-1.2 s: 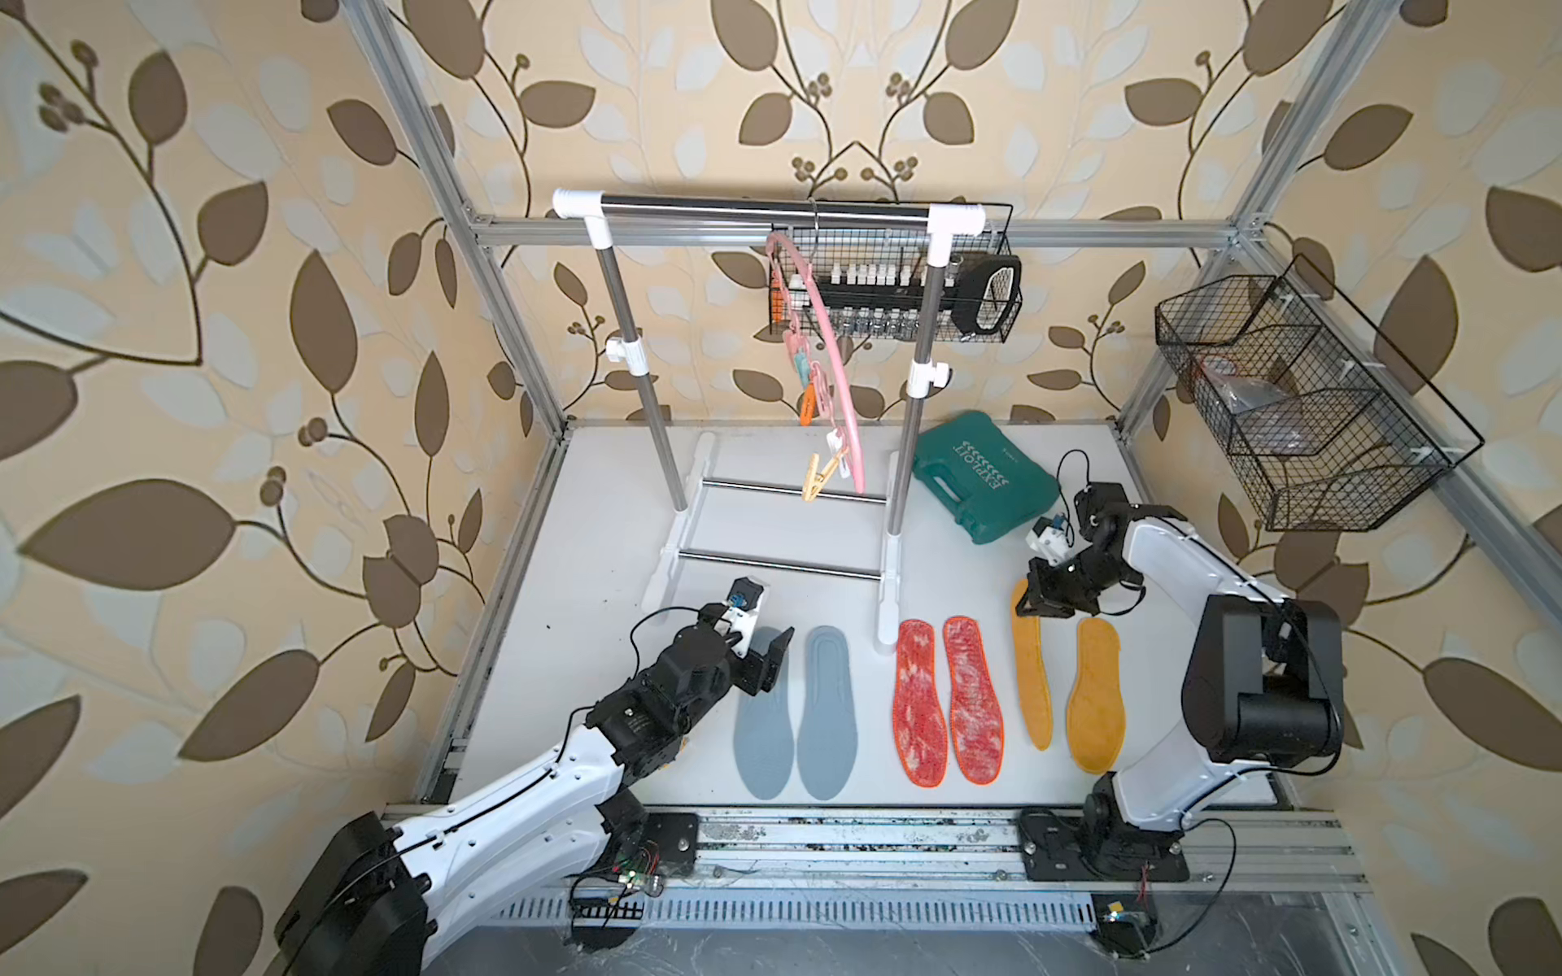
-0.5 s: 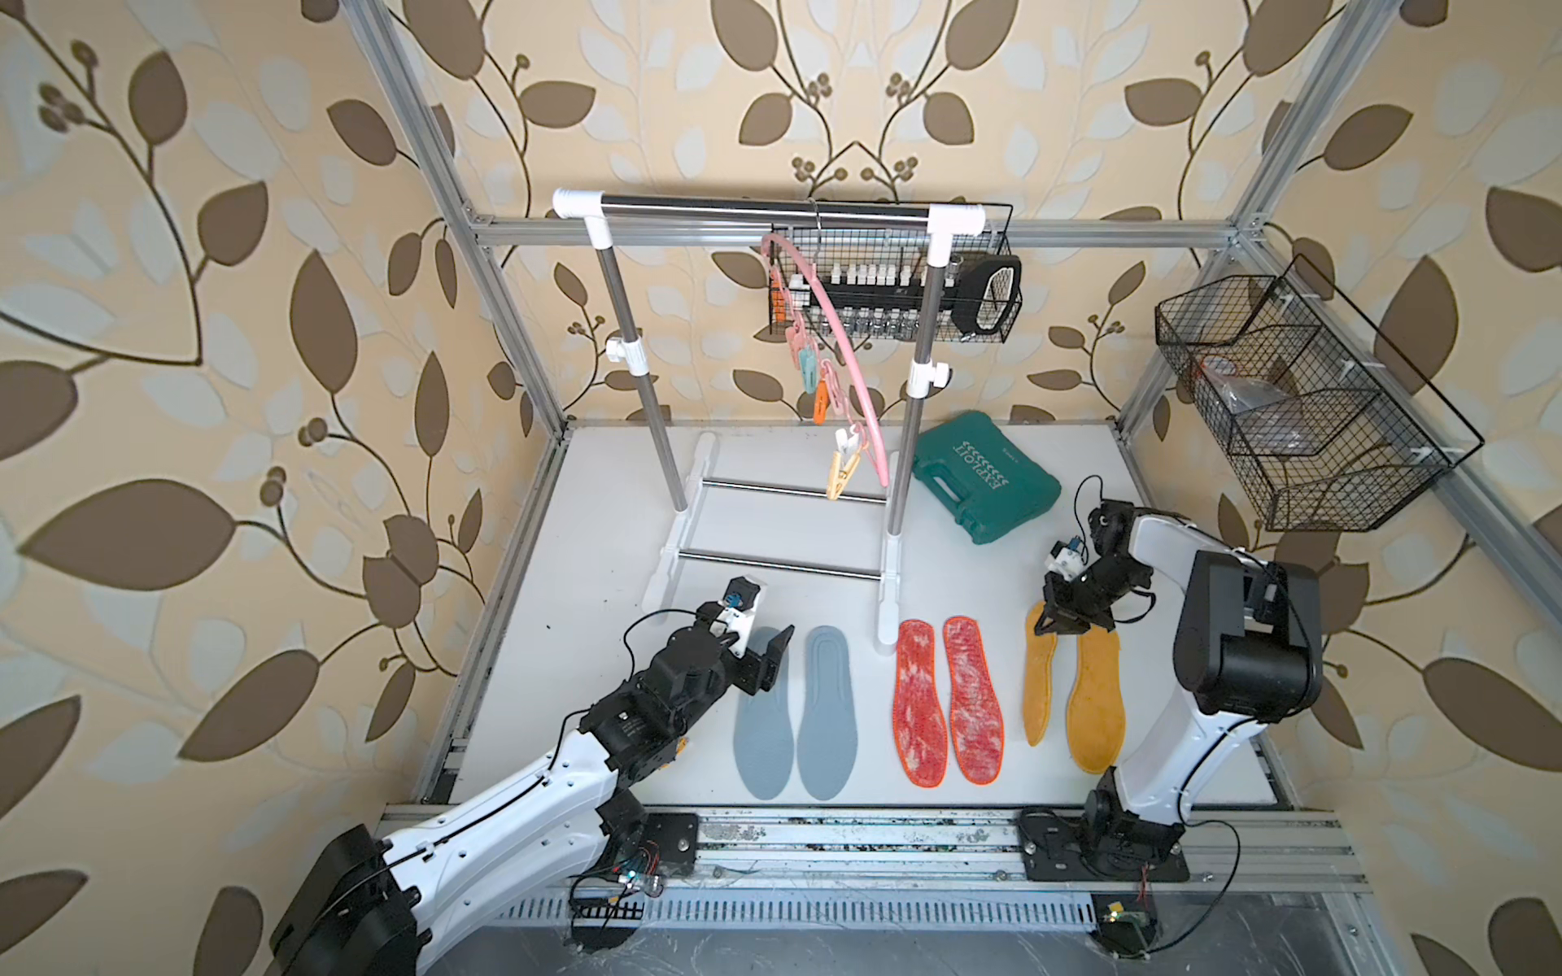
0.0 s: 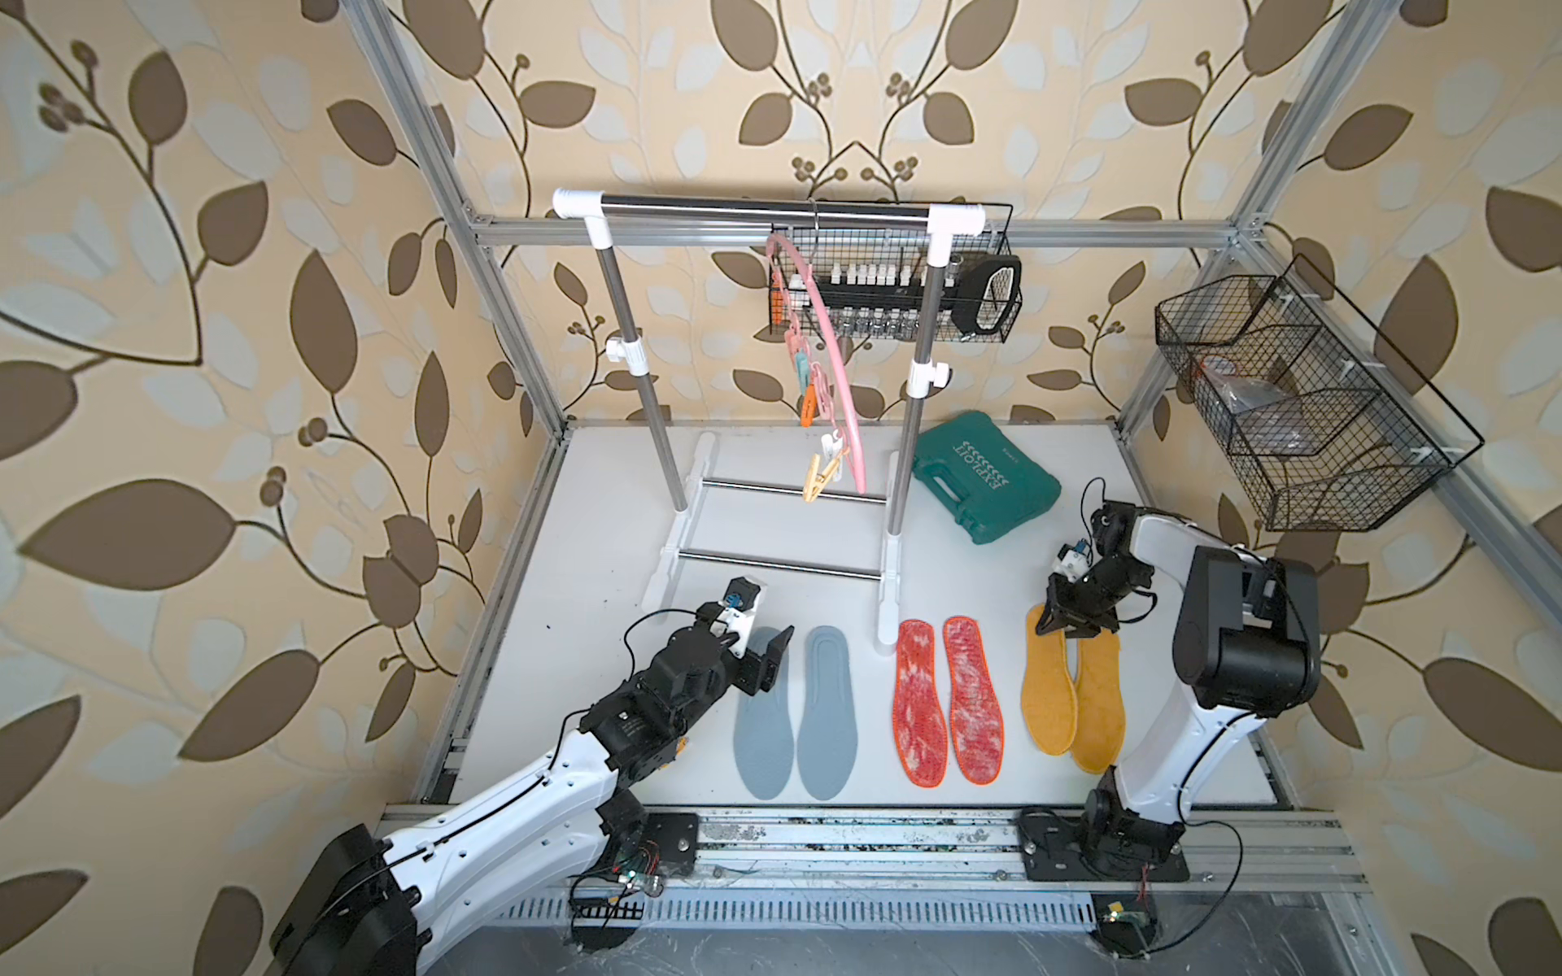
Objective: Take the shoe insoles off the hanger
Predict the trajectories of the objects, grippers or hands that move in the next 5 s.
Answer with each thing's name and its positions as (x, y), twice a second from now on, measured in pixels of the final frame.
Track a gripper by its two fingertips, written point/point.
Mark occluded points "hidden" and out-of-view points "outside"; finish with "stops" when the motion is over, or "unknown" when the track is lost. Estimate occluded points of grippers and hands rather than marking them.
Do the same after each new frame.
robot's left gripper: (744, 604)/(790, 630) (744, 605)/(790, 631) (741, 601)/(789, 628) (734, 605)/(790, 636) (737, 606)/(792, 639) (695, 578)/(756, 601) (625, 561)/(688, 566) (634, 541)/(693, 552) (617, 557)/(678, 561) (609, 579)/(667, 574) (603, 576)/(660, 568)
robot's right gripper: (1039, 631)/(1052, 637) (1036, 626)/(1058, 636) (1034, 589)/(1085, 612) (1042, 556)/(1103, 561) (1024, 585)/(1086, 586) (1004, 564)/(1063, 563) stops

